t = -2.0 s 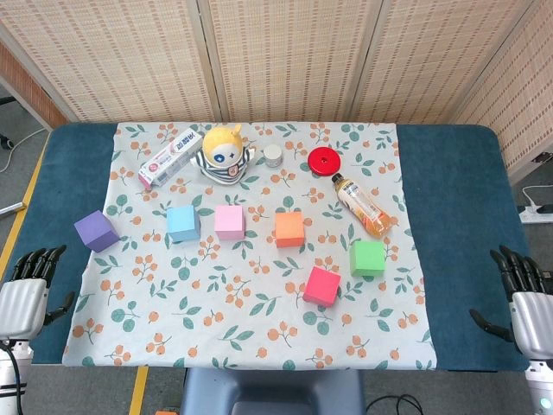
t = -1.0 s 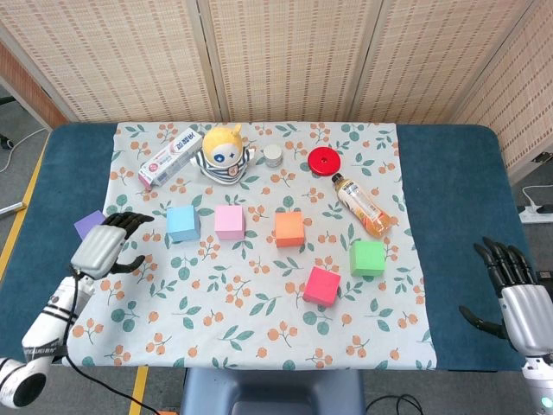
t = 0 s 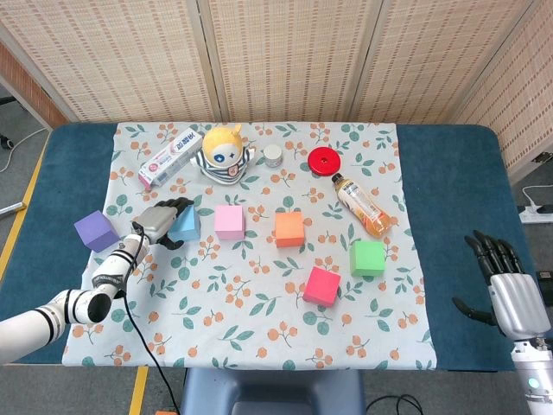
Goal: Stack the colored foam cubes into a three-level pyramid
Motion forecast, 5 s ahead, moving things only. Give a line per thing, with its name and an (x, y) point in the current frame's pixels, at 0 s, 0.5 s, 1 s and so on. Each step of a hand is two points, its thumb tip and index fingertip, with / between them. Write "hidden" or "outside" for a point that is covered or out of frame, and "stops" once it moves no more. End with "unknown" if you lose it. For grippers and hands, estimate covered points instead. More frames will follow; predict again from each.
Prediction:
light blue foam cube: (183, 223) (183, 223) (194, 221) (202, 222) (202, 222) (202, 222) (205, 222) stops
left robot hand: (182, 242)/(194, 202) (186, 236)/(194, 205) (195, 233)/(206, 202) (203, 234)/(217, 204) (203, 236)/(218, 199) (198, 234)/(213, 197) (201, 234)/(215, 197) (200, 235)/(215, 199) (202, 236)/(217, 201) stops
right robot hand: (453, 298)/(465, 237) (455, 299)/(468, 238) (458, 299)/(471, 238) (459, 299)/(473, 238) (458, 298)/(472, 237) (458, 298)/(473, 237) (460, 299)/(474, 238) stops

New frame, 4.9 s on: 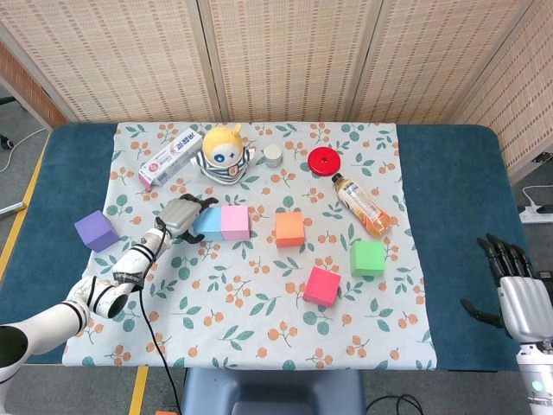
orange foam cube: (289, 229) (289, 229) (289, 229) (289, 229) (289, 229) (289, 229) (289, 229) (289, 229) (289, 229) (279, 221) (269, 218)
left robot hand: (204, 236)/(219, 201) (203, 238)/(218, 204) (189, 233)/(206, 196) (193, 227)/(209, 189) (194, 222)/(207, 185) (168, 229)/(180, 191) (145, 244)/(154, 207) (137, 249)/(146, 213) stops
right robot hand: (461, 300)/(478, 239) (461, 300)/(478, 239) (461, 299)/(475, 238) (461, 301)/(477, 239) (459, 301)/(473, 239) (402, 276)/(402, 218) (329, 253)/(317, 207) (298, 245)/(285, 204) (293, 242)/(285, 208) (282, 234)/(277, 202) (272, 231)/(267, 200)

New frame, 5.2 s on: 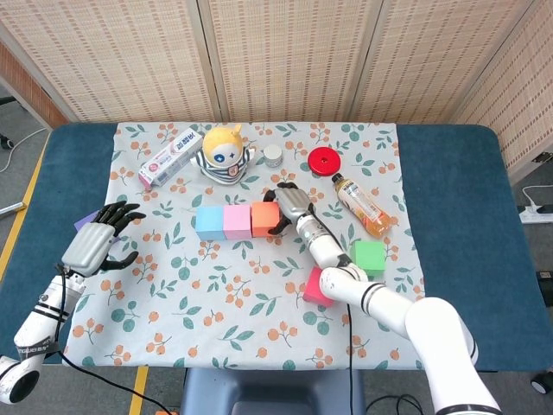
left robot hand: (137, 252)/(146, 216) (137, 254)/(146, 217) (138, 254)/(146, 218) (138, 255)/(147, 219) (139, 255)/(148, 219) (140, 255)/(149, 219) (138, 256)/(146, 220) (135, 257)/(143, 222) (134, 258)/(143, 222) (128, 255)/(133, 215) (110, 249)/(106, 207)
right robot hand: (269, 232)/(264, 201) (266, 233)/(261, 202) (263, 234)/(258, 204) (262, 235)/(257, 205) (262, 237)/(256, 199) (270, 236)/(262, 187) (281, 229)/(274, 179) (279, 222)/(274, 175) (273, 222)/(266, 175) (299, 224)/(291, 172) (371, 241)/(369, 180)

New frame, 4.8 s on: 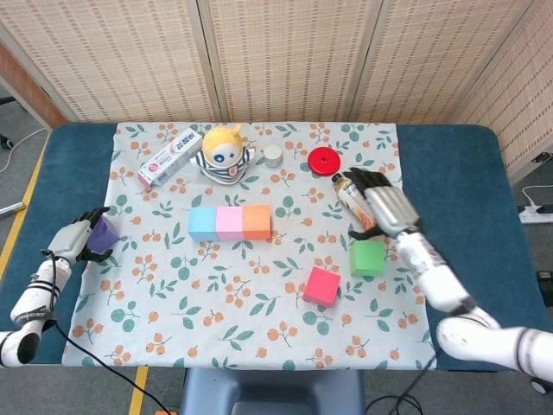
purple foam cube: (97, 231) (97, 231) (97, 231) (122, 223) (161, 214) (204, 208) (213, 212) stops
left robot hand: (111, 251)/(110, 208) (107, 246)/(100, 204) (102, 246)/(95, 205) (126, 234)/(123, 200) (164, 223)/(166, 191) (206, 218)/(214, 186) (216, 222)/(224, 191) stops
right robot hand: (349, 233)/(344, 174) (404, 253)/(408, 188) (409, 259)/(412, 195) (416, 263)/(423, 199) (425, 269)/(435, 204) (433, 274)/(445, 209) stops

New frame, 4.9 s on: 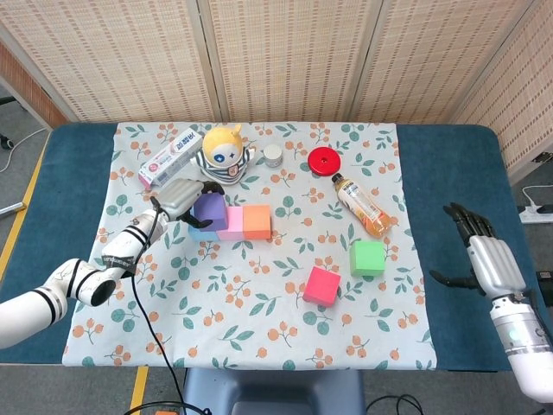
left robot hand: (212, 221)/(224, 193) (212, 222)/(224, 194) (213, 223)/(225, 195) (214, 223)/(227, 195) (213, 223)/(227, 194) (206, 223)/(221, 190) (173, 230)/(183, 193) (130, 241)/(134, 202) (115, 250)/(117, 213) (111, 262)/(113, 225) (109, 267)/(111, 230)
right robot hand: (430, 271)/(444, 207) (431, 272)/(445, 207) (433, 272)/(446, 207) (434, 272)/(449, 207) (435, 272)/(449, 207) (435, 274)/(450, 209) (421, 278)/(427, 219) (397, 281)/(391, 230) (376, 277)/(365, 230) (354, 289)/(340, 242) (334, 304)/(318, 256)

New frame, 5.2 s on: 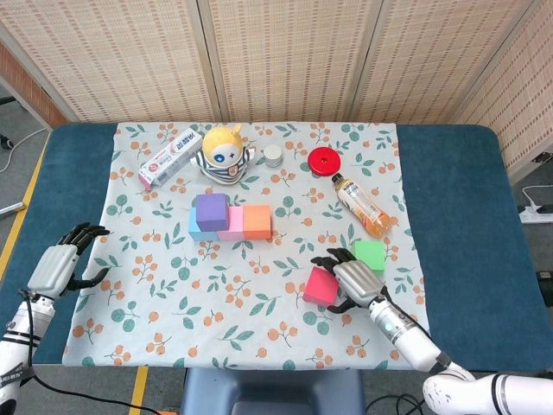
red foam cube: (321, 286) (320, 284) (314, 278) (305, 271) (309, 276) (308, 277) (311, 257) (288, 222) (268, 212) (250, 210) (244, 210)
left robot hand: (108, 269)/(110, 233) (109, 271)/(112, 234) (110, 272)/(114, 235) (112, 273)/(116, 237) (111, 275)/(113, 238) (110, 277)/(112, 239) (112, 279)/(116, 241) (119, 279)/(123, 242) (131, 283)/(136, 246) stops
right robot hand: (327, 308)/(311, 260) (324, 305)/(310, 261) (319, 296)/(304, 257) (313, 288)/(290, 252) (318, 290)/(295, 246) (319, 292)/(302, 253) (320, 273)/(308, 237) (298, 236)/(285, 201) (276, 225)/(265, 191) (258, 222)/(246, 189) (251, 222)/(240, 190)

